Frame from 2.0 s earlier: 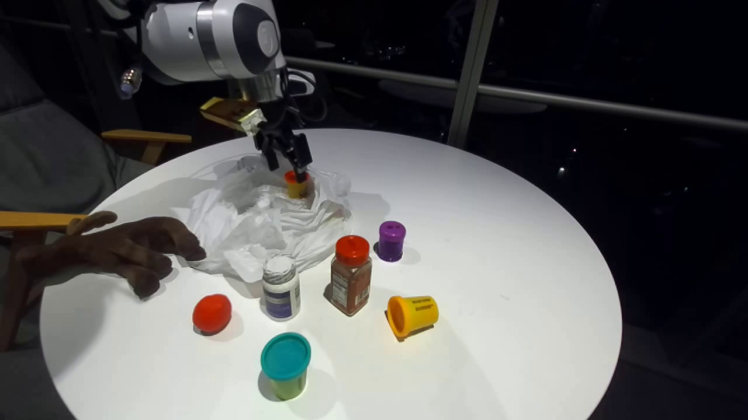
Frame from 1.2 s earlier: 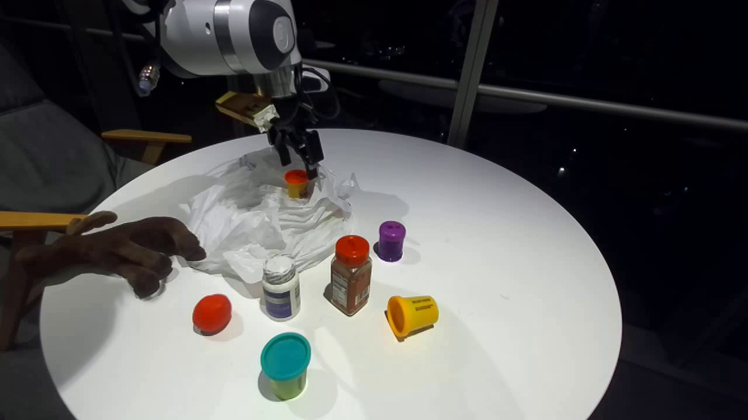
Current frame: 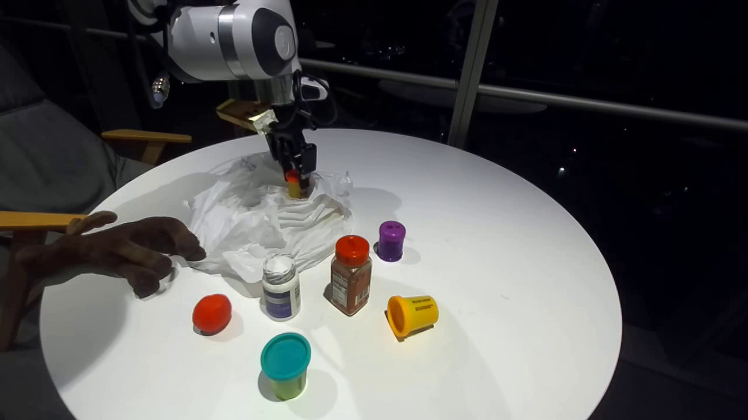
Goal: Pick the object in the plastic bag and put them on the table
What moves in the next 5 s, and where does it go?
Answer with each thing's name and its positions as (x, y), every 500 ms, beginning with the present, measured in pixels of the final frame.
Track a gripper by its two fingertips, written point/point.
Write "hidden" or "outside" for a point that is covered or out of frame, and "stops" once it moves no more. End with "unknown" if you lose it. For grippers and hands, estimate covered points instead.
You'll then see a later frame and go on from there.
yellow tub with orange lid: (297, 184) (280, 150) (276, 118) (234, 161) (170, 253) (171, 266) (172, 279) stops
gripper: (304, 187)/(292, 181) (288, 152)/(276, 145) (283, 120)/(270, 113) (246, 158)/(231, 148) (169, 267)/(153, 251) (175, 270)/(153, 260) (179, 289)/(156, 280) (189, 275)/(156, 266) (183, 216)/(134, 206) (211, 148)/(169, 140) (262, 189)/(227, 177)

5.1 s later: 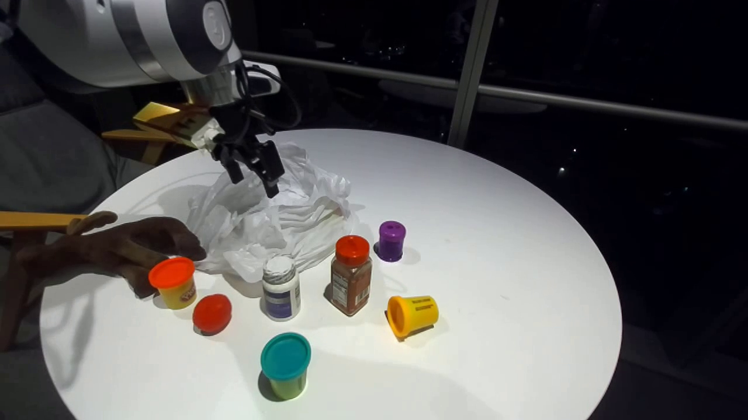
gripper: (273, 194)/(239, 182) (301, 204)/(271, 191) (288, 216)/(261, 199) (299, 223)/(273, 206) (313, 222)/(286, 207) (321, 216)/(295, 203) (329, 214)/(302, 202) (327, 215)/(314, 209) (315, 211)/(305, 206) (244, 195)/(236, 189) (263, 148)/(252, 143)

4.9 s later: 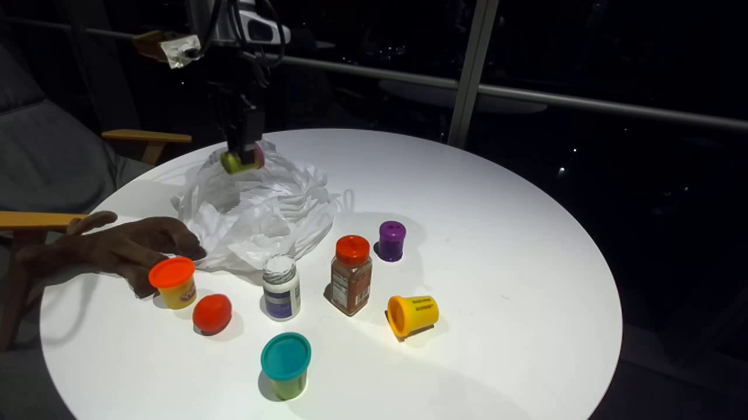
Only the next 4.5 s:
yellow-green tub with pink lid: (243, 159) (324, 125) (370, 132) (389, 162) (422, 195) (451, 218) (445, 248) (441, 254) stops
gripper: (248, 164)/(238, 158) (327, 121)/(314, 117) (382, 134)/(369, 130) (392, 160)/(381, 156) (424, 201)/(413, 194) (461, 216)/(450, 208) (451, 254)/(441, 245) (453, 245)/(434, 228) (424, 181)/(397, 159) (329, 136)/(294, 114)

